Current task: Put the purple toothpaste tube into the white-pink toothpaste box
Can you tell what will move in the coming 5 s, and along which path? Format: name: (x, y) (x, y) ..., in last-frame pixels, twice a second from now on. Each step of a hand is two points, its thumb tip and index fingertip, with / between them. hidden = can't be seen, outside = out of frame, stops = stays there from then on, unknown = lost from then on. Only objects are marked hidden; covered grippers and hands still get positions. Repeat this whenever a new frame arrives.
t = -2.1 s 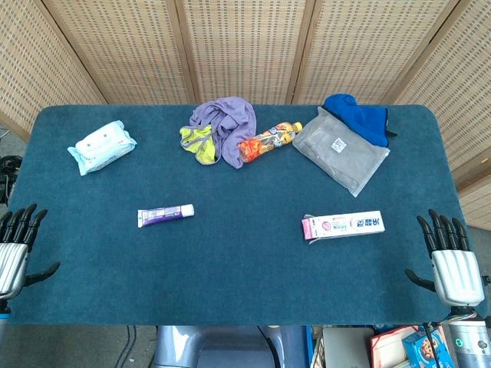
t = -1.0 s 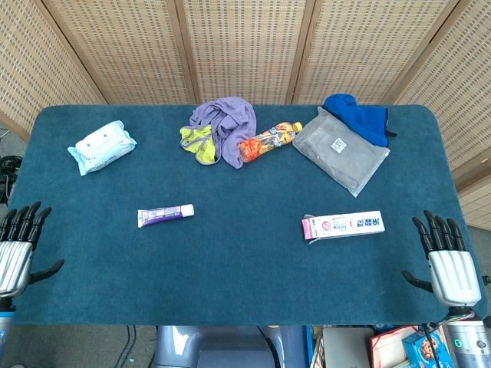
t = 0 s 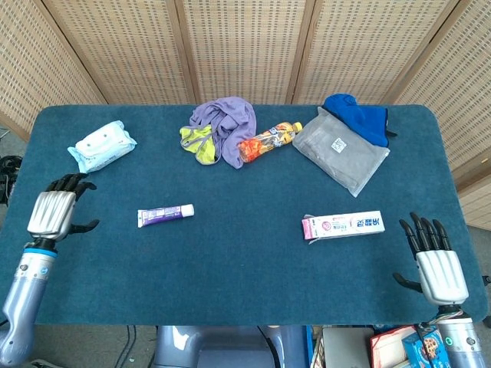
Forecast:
purple toothpaste tube: (166, 215) (166, 215) (166, 215) (166, 215) (166, 215) (166, 217) (168, 210) (159, 204) (149, 201) stops
left robot hand: (98, 221)/(96, 188) (124, 220)/(124, 193) (141, 223)/(141, 198) (150, 224)/(149, 201) (159, 227)/(159, 207) (164, 226)/(164, 209) (167, 217)/(167, 201) (158, 211)/(157, 195) (146, 209)/(145, 194) (141, 209)/(140, 194) (142, 209)/(141, 194)
right robot hand: (394, 274)/(400, 220) (392, 274)/(398, 220) (390, 275)/(396, 221) (389, 275)/(395, 222) (387, 275)/(394, 222) (387, 275)/(394, 222) (387, 275)/(394, 222) (382, 274)/(388, 220) (363, 268)/(363, 216) (337, 256)/(328, 207) (333, 246)/(324, 202)

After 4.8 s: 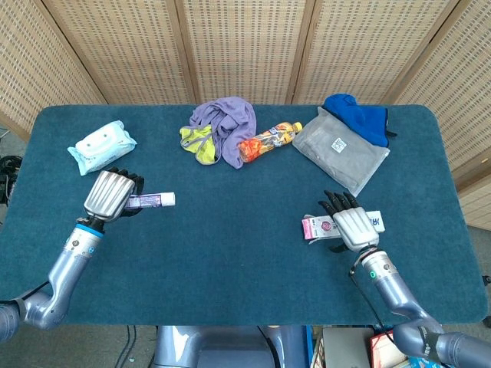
purple toothpaste tube: (143, 202) (147, 203) (148, 203) (148, 203) (147, 203) (149, 204) (158, 208) (168, 215) (178, 218) (181, 219) (188, 224)
white-pink toothpaste box: (343, 225) (343, 225) (343, 225) (343, 225) (342, 224) (337, 221) (321, 219) (302, 224) (287, 223) (276, 225) (271, 226)
left robot hand: (141, 209)/(140, 193) (144, 210)/(143, 195) (145, 210)/(144, 196) (146, 210)/(144, 195) (145, 209)/(143, 195) (147, 211)/(145, 196) (155, 215)/(153, 200) (165, 222)/(165, 207) (175, 225)/(175, 210) (178, 227)/(178, 211) (184, 231)/(185, 215)
right robot hand: (330, 248)/(319, 202) (338, 243)/(330, 201) (342, 240)/(337, 202) (343, 239)/(340, 207) (342, 237)/(342, 211) (336, 234)/(339, 209) (319, 233)/(322, 207) (302, 237)/(304, 210) (286, 237)/(289, 209) (276, 239)/(279, 211) (272, 240)/(274, 212)

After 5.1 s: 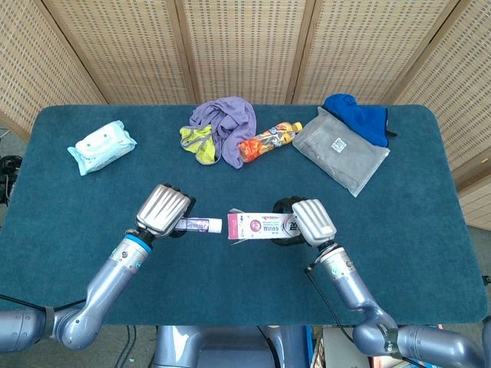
purple toothpaste tube: (189, 225) (191, 228) (203, 234) (203, 232) (210, 232) hidden hidden hidden hidden hidden hidden
white-pink toothpaste box: (271, 226) (268, 229) (265, 230) (262, 232) (258, 234) (254, 235) (251, 235) (251, 235) (251, 232) (253, 229) (253, 228)
left robot hand: (185, 232)/(186, 216) (188, 235)/(189, 220) (198, 240)/(200, 225) (198, 239)/(201, 224) (206, 239)/(210, 222) (210, 240)/(216, 222) (210, 241)/(221, 211) (214, 243)/(229, 212) (214, 240)/(228, 206) (213, 235)/(230, 202) (213, 235)/(245, 187)
right robot hand: (272, 240)/(273, 212) (269, 243)/(271, 215) (267, 244)/(268, 217) (265, 246)/(266, 219) (261, 248)/(263, 220) (257, 250)/(258, 221) (253, 249)/(254, 220) (250, 248)/(251, 221) (249, 245)/(251, 218) (251, 243)/(252, 215) (251, 242)/(253, 214)

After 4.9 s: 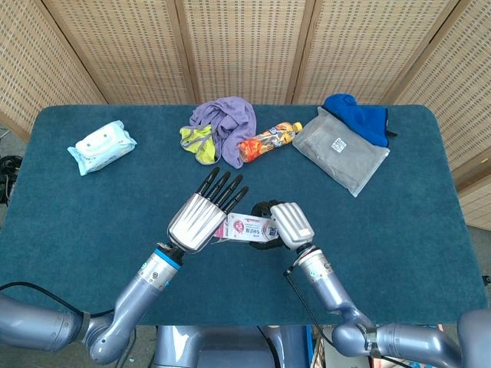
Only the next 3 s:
white-pink toothpaste box: (252, 229) (258, 223) (292, 209) (327, 216) (352, 229) (358, 241) (360, 242)
left robot hand: (214, 236)/(247, 188) (209, 231)/(239, 184) (174, 245)/(192, 195) (143, 257)/(149, 206) (126, 264)/(125, 214) (126, 266)/(122, 215) (122, 267)/(116, 216)
right robot hand: (249, 243)/(252, 215) (255, 238)/(259, 209) (289, 223)/(293, 195) (328, 230)/(331, 202) (356, 243)/(359, 215) (363, 255)/(364, 221) (358, 255)/(361, 207)

